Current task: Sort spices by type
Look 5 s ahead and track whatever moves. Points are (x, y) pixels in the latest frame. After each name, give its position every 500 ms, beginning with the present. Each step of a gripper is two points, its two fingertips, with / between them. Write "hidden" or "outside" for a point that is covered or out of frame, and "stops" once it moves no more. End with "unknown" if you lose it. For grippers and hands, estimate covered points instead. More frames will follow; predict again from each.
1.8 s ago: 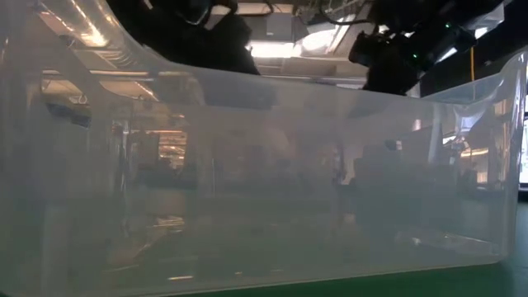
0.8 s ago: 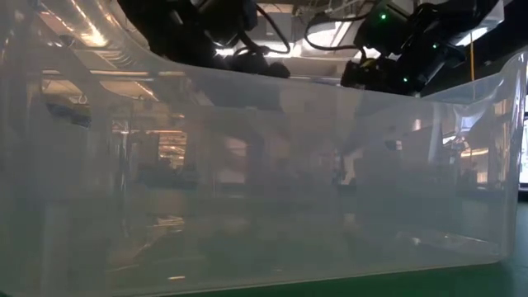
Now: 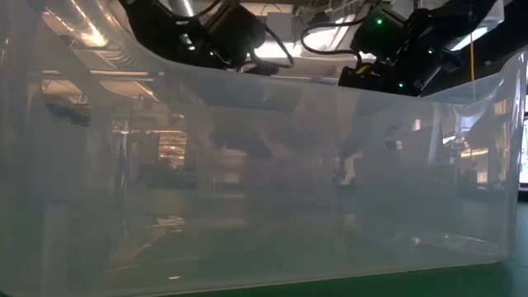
glass spice jar with barcode label: hidden hidden hidden hidden hidden (279, 150) (267, 127) (250, 79) (251, 44) (293, 19) (335, 56)
robot's left gripper: (272, 154)/(298, 147) (269, 166)/(294, 162) (271, 166)/(294, 162) (277, 162)/(288, 161) (281, 152)/(293, 150) (277, 138)/(289, 136) (272, 100)/(282, 97) (254, 55)/(261, 47) (257, 28)/(259, 13) outside (346, 41)/(364, 4)
robot's right gripper: (338, 157)/(340, 156) (317, 163)/(321, 162) (308, 162)/(310, 164) (312, 166)/(312, 167) (313, 167)/(314, 168) (315, 169)/(315, 170) (316, 170)/(316, 170) (341, 152)/(338, 156) (349, 144)/(346, 149) (343, 137)/(342, 146) (348, 143)/(344, 152)

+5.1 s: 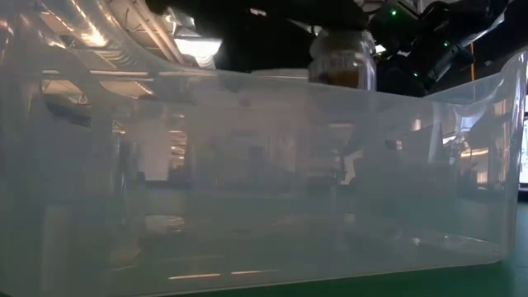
translucent plastic bin: (256, 169) (264, 107) (262, 147) (261, 163) (261, 163) (259, 165) (244, 170) (199, 171) (186, 170) (177, 170) (177, 170)
glass spice jar with barcode label: (342, 66) (341, 160) (344, 170) (345, 174) (345, 174) (341, 174) (316, 173) (280, 172) (275, 172) stops
robot's left gripper: (344, 55)/(361, 23) (345, 128)/(364, 113) (329, 101)/(350, 71) (259, 57)/(265, 28) (218, 97)/(221, 92) (216, 110)/(224, 106) (216, 113)/(223, 112) (216, 113)/(223, 113) (215, 115)/(223, 114) (215, 115)/(223, 114) (213, 119)/(220, 119)
robot's right gripper: (349, 145)/(345, 153) (345, 140)/(341, 149) (343, 139)/(339, 148) (338, 134)/(336, 145) (305, 104)/(312, 109) (278, 128)/(289, 129) (273, 161)/(283, 162) (268, 172)/(277, 172) (266, 171)/(272, 170) (272, 162)/(275, 161) (279, 121)/(280, 123)

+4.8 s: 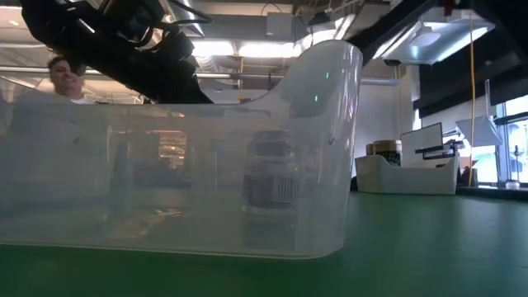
glass spice jar with barcode label: (271, 172) (271, 172) (271, 172) (273, 172) (278, 172) (284, 173) stops
glass jar of yellow-brown ginger: hidden hidden hidden (221, 55) (221, 103) (221, 151) (221, 170) stops
robot's left gripper: (215, 115)/(222, 115) (212, 114)/(218, 113) (197, 92)/(201, 87) (194, 97)/(198, 91) (192, 99)/(196, 92) (192, 99)/(196, 91) (192, 99)/(196, 92) (195, 88)/(196, 78) (198, 84)/(201, 73) (200, 97)/(206, 89) (218, 98)/(231, 94)
robot's right gripper: (280, 141)/(282, 141) (267, 87)/(268, 91) (247, 10)/(241, 24) (200, 14)/(193, 34) (209, 133)/(201, 137) (210, 139)/(203, 141) (249, 71)/(232, 87) (346, 63)/(322, 75) (336, 93)/(335, 93) (291, 109)/(301, 112) (300, 126)/(309, 126)

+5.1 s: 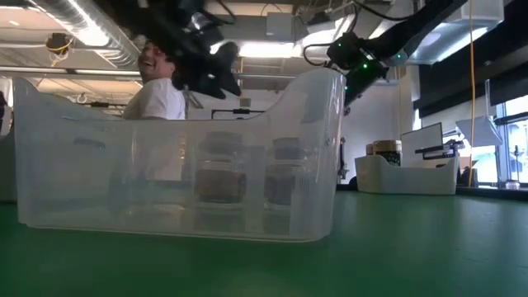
slim dark spice bottle: (257, 167) (257, 167) (257, 167) (257, 167) (257, 167) (258, 148) (262, 101) (215, 50) (130, 15) hidden hidden
robot's left gripper: (226, 98)/(240, 94) (252, 100)/(269, 95) (253, 134)/(273, 130) (249, 144)/(269, 141) (254, 162)/(274, 159) (260, 159)/(274, 158) (259, 102)/(271, 98) (216, 40)/(227, 31) (139, 9)/outside (29, 17)/outside (7, 96)/(22, 95)

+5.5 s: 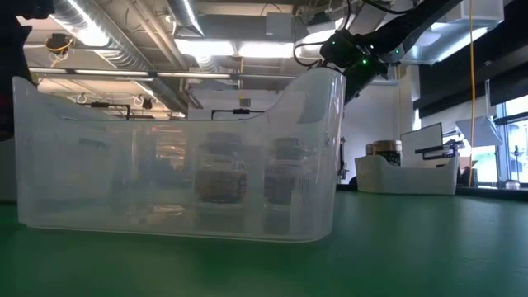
green herb bottle with blue label: hidden hidden hidden hidden hidden hidden hidden hidden hidden (98, 26) (185, 74)
robot's left gripper: (12, 110)/(26, 110) (4, 70)/(13, 63) (69, 17)/outside outside outside outside outside outside outside (89, 10)/outside (177, 62)/(182, 56)
robot's right gripper: (295, 128)/(303, 132) (295, 128)/(303, 132) (295, 127)/(303, 131) (291, 123)/(300, 127) (287, 116)/(295, 120) (286, 115)/(295, 119) (286, 115)/(295, 119) (286, 115)/(295, 119) (287, 115)/(295, 120) (281, 108)/(285, 114) (280, 112)/(284, 114)

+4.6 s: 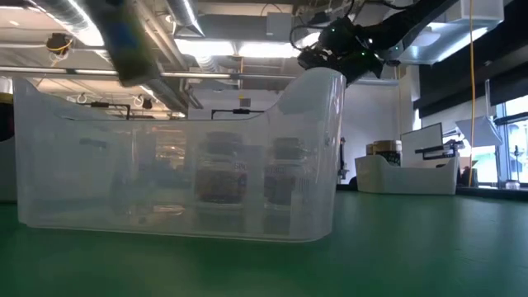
green herb bottle with blue label: (125, 40) (193, 81) (226, 113) (233, 145) (238, 164) (238, 166) stops
robot's left gripper: (114, 24)/(117, 8) (190, 67)/(197, 62) (218, 111)/(227, 109) (219, 149)/(228, 150) (223, 137)/(235, 139) (218, 111)/(226, 111) (210, 95)/(220, 87) (205, 100)/(214, 96) stops
robot's right gripper: (279, 107)/(282, 112) (283, 117)/(287, 117) (293, 127)/(300, 126) (290, 124)/(297, 124) (290, 124)/(296, 123) (289, 123)/(296, 123) (268, 121)/(278, 122) (247, 137)/(258, 138) (248, 154)/(259, 154) (276, 147)/(282, 144) (330, 169)/(324, 164)

